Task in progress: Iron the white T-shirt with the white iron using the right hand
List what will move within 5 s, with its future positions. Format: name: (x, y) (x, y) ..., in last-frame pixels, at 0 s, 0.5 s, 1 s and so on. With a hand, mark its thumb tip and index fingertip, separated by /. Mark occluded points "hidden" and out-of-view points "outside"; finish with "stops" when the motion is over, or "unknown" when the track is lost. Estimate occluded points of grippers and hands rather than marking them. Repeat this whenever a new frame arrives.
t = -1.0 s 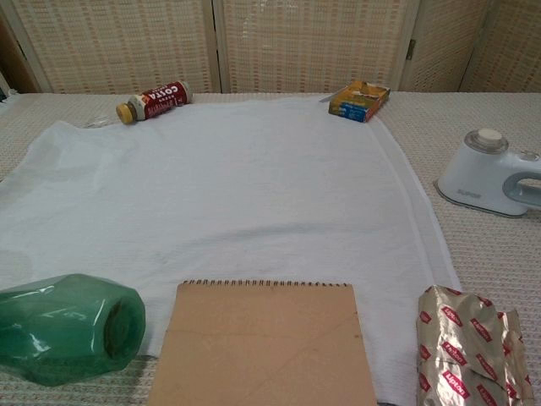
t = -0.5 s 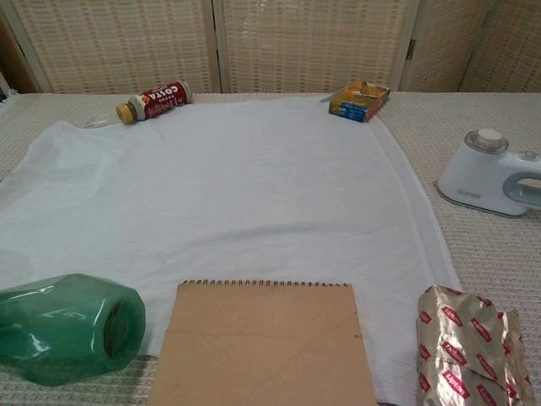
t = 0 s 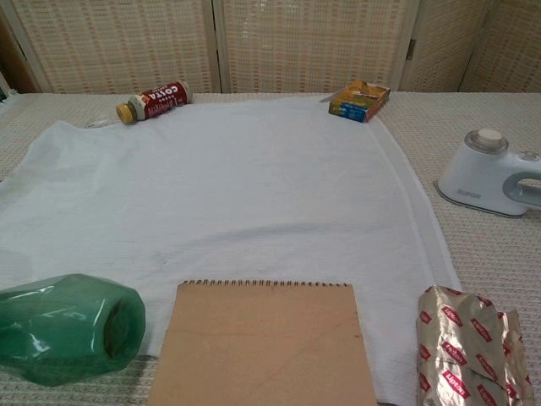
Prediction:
white handheld iron: (489, 176) (489, 176) (489, 176) (488, 177) (478, 182) (435, 124) (368, 107) (316, 154) (308, 194) (366, 191) (386, 162)
left robot hand: outside outside outside outside outside (14, 173)/(53, 95) (134, 195)/(172, 158) (162, 229)/(188, 200) (161, 242)/(187, 212) (156, 243)/(182, 210) (156, 235)/(182, 201)
right robot hand: outside outside outside (525, 198)/(522, 153) (506, 187)/(509, 155) (457, 128)/(452, 90) (382, 108)/(375, 74) (331, 156)/(326, 123) (324, 192)/(313, 161) (385, 188)/(366, 158) (401, 157)/(386, 130)

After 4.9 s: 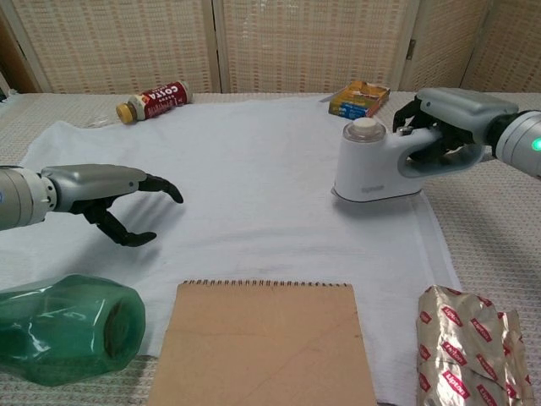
white handheld iron: (396, 162) (343, 165) (324, 170) (350, 183) (399, 198) (366, 150) (320, 160) (342, 160) (407, 152) (466, 150) (484, 165)
left robot hand: (156, 235)/(182, 201) (157, 235)/(184, 200) (158, 236)/(185, 201) (160, 236)/(188, 201) (165, 237)/(193, 201) (165, 232)/(192, 196) (161, 233)/(188, 197) (158, 234)/(186, 198) (161, 233)/(189, 196) (155, 210)/(182, 166) (108, 195)/(139, 121)
right robot hand: (412, 156)/(395, 129) (360, 161)/(349, 134) (340, 170)/(332, 140) (366, 185)/(355, 154) (416, 199)/(400, 167) (382, 152)/(370, 118) (335, 162)/(326, 131) (356, 163)/(350, 134) (422, 151)/(414, 123) (492, 151)/(485, 121) (520, 181)/(510, 112)

